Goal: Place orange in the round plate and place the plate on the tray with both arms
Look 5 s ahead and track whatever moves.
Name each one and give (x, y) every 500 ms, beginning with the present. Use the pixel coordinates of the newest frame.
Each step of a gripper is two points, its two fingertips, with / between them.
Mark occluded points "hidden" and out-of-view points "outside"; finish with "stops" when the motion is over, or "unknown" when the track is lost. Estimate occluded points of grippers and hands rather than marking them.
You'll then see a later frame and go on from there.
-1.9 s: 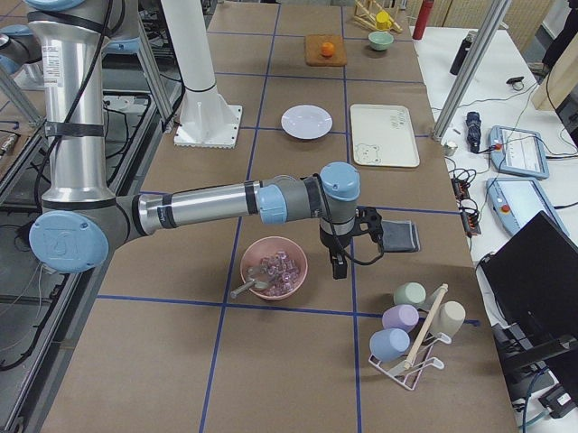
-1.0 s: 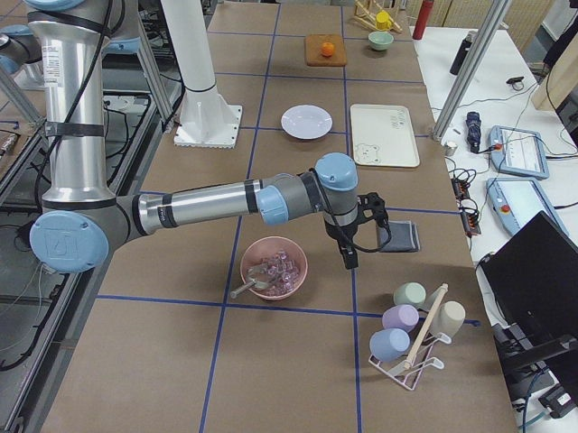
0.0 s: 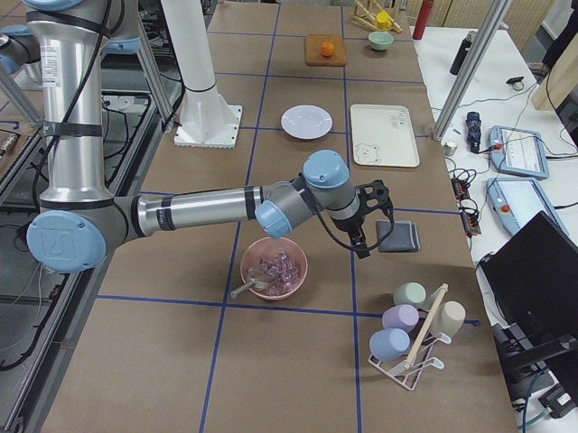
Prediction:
orange: (328, 49) (328, 49) (328, 49) (328, 49) (328, 49) (328, 49) (325, 64) (323, 79) (318, 95) (307, 113) (302, 122)
robot's left gripper: outside (353, 3)/(348, 10) (339, 24)/(337, 31) (329, 40)/(326, 48) (326, 45)/(322, 54) (326, 47)/(322, 54) (337, 44)/(335, 50) (332, 65)/(332, 74) (311, 99)/(311, 108) (302, 116)/(302, 126) (300, 120)/(300, 130)
robot's right gripper: (356, 225)/(366, 253) (357, 201)/(366, 226) (351, 182)/(354, 205) (348, 177)/(350, 198) stops

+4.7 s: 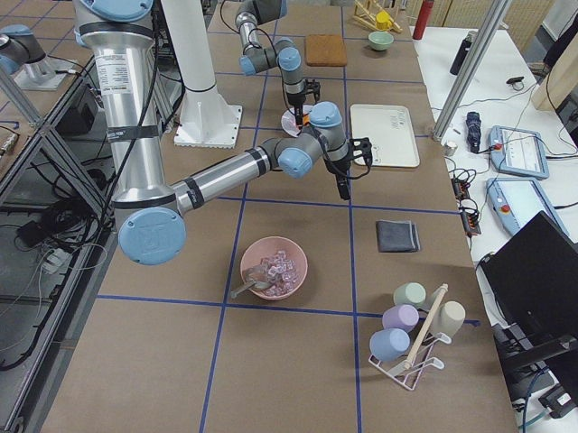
robot's left gripper: (300, 119)/(300, 129) (300, 118)/(300, 130) (319, 94)/(317, 105) (349, 42)/(345, 53) outside/(353, 5) outside outside stops
robot's right gripper: (344, 178)/(347, 199) (344, 178)/(347, 199) (345, 173)/(348, 194) (344, 151)/(341, 173) (331, 130)/(322, 152) (308, 119)/(297, 138) (292, 119)/(281, 137) (292, 124)/(284, 138) (292, 129)/(288, 135) stops

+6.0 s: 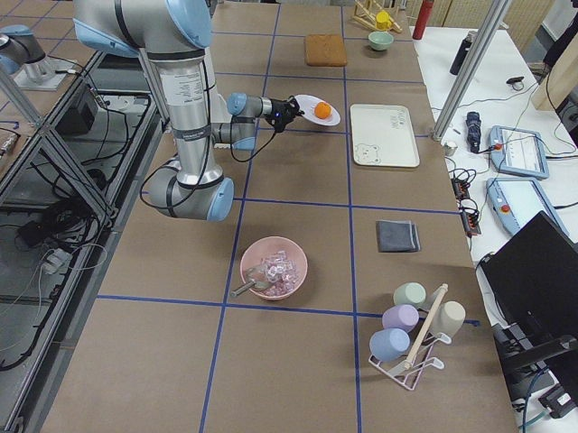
orange: (322, 110) (342, 104) (373, 112) (398, 121) stops
white round plate: (316, 110) (336, 103) (367, 111) (393, 119) (396, 121) stops
robot's right gripper: (304, 114)/(304, 115) (322, 108)/(322, 109) (359, 115)/(359, 116) (381, 120)/(381, 121) (381, 119)/(380, 121) (371, 111)/(361, 126) (376, 132)/(369, 152) (386, 167)/(387, 187) (385, 216)/(393, 240) (364, 259)/(374, 288) (343, 275)/(353, 306)

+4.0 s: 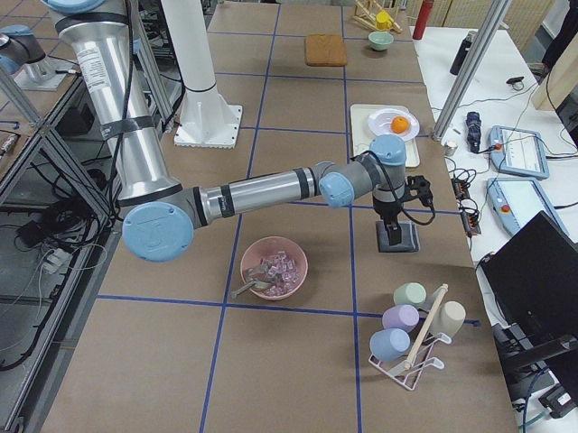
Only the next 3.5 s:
robot's right gripper: (384, 219)/(393, 243) (363, 260)/(373, 289) (343, 276)/(353, 307) (336, 281)/(344, 312) (334, 277)/(344, 308) (335, 274)/(346, 304) stops

